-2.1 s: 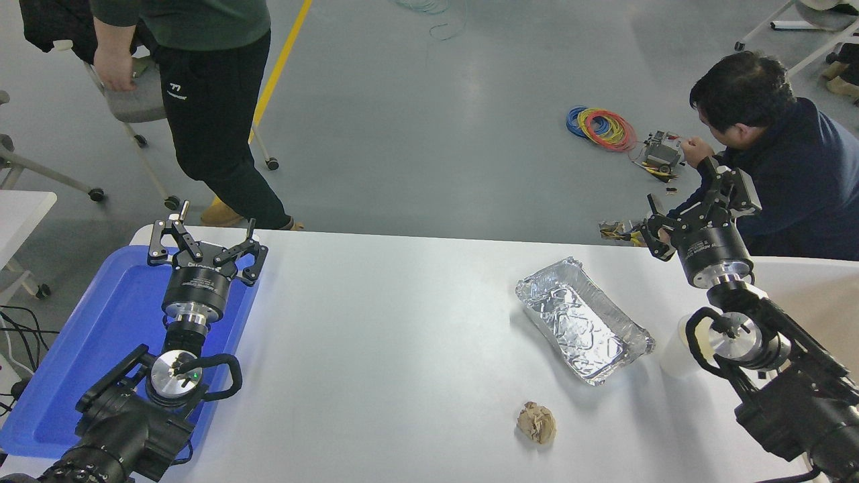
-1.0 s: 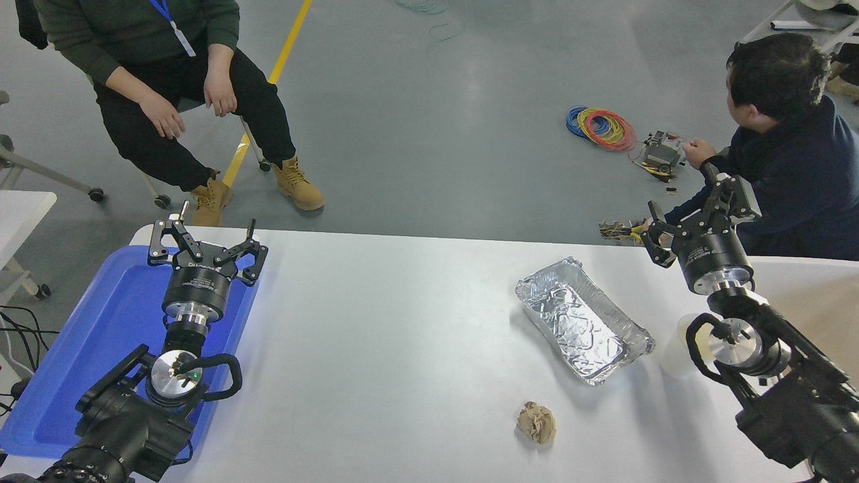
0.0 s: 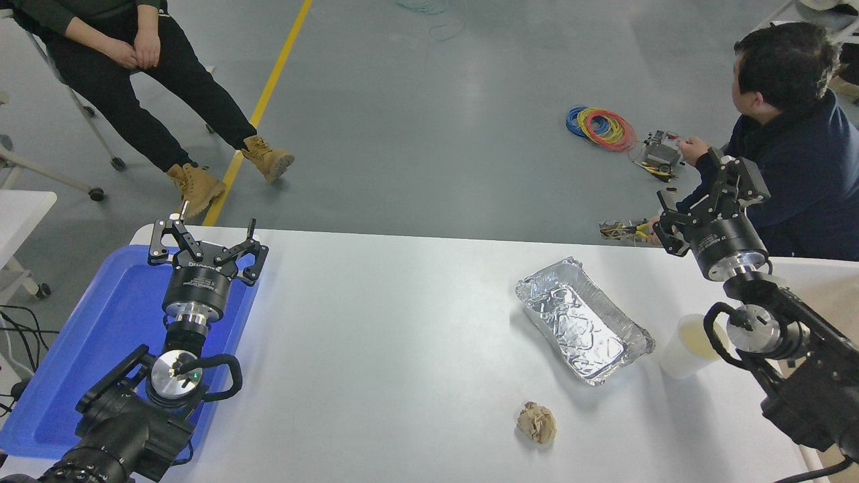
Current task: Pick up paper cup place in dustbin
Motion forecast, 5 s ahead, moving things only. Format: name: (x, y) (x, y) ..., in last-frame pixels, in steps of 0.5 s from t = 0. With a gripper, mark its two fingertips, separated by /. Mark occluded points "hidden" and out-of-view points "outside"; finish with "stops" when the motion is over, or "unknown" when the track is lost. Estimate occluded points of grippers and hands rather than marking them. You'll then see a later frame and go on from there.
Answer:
robot's right gripper: (709, 151)/(661, 191) (720, 127)/(686, 175) (714, 124)/(717, 173) (736, 165)/(784, 198) (748, 201)/(817, 217) (728, 253)/(800, 267) (692, 278)/(761, 281) (689, 290)/(755, 291) (701, 306)/(764, 312) (706, 324)/(767, 330) (699, 334)/(757, 340)

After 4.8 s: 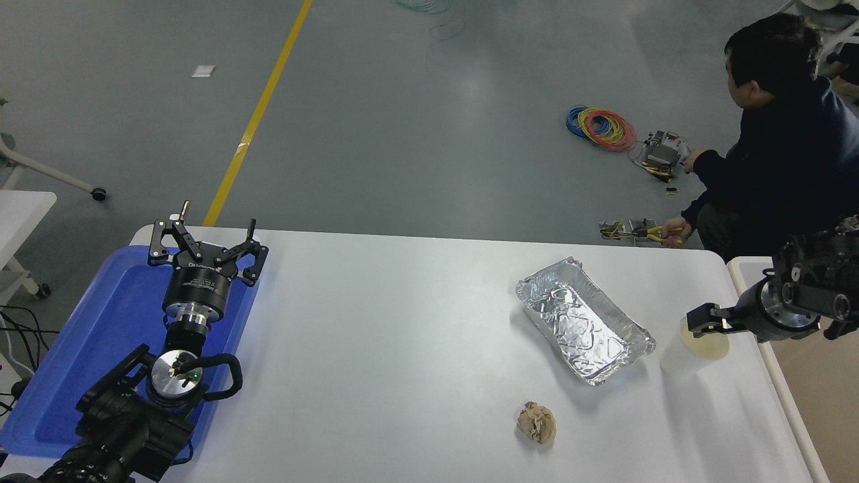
white paper cup: (694, 346) (694, 346) (689, 342) (689, 332) (714, 300) (761, 251) (794, 216) (829, 204) hidden hidden hidden
robot's right gripper: (700, 332)/(760, 338) (702, 341)/(744, 345) (706, 347)/(711, 347) (705, 339)/(705, 339) (729, 306)/(729, 306) (783, 255)/(783, 255) (822, 220)/(822, 220) (845, 214)/(845, 214) outside outside outside

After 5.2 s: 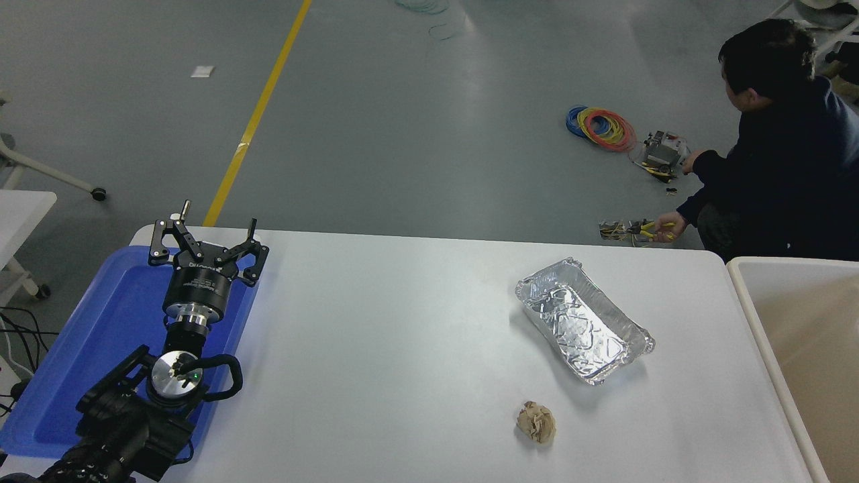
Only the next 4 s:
white paper cup: hidden (854, 358) (830, 393) hidden hidden hidden hidden hidden hidden
robot's right gripper: outside outside (857, 355)/outside (853, 321)/outside (853, 222)/outside (789, 147)/(854, 163) (733, 118)/(797, 134) (688, 172)/(755, 182) (663, 194)/(731, 197)

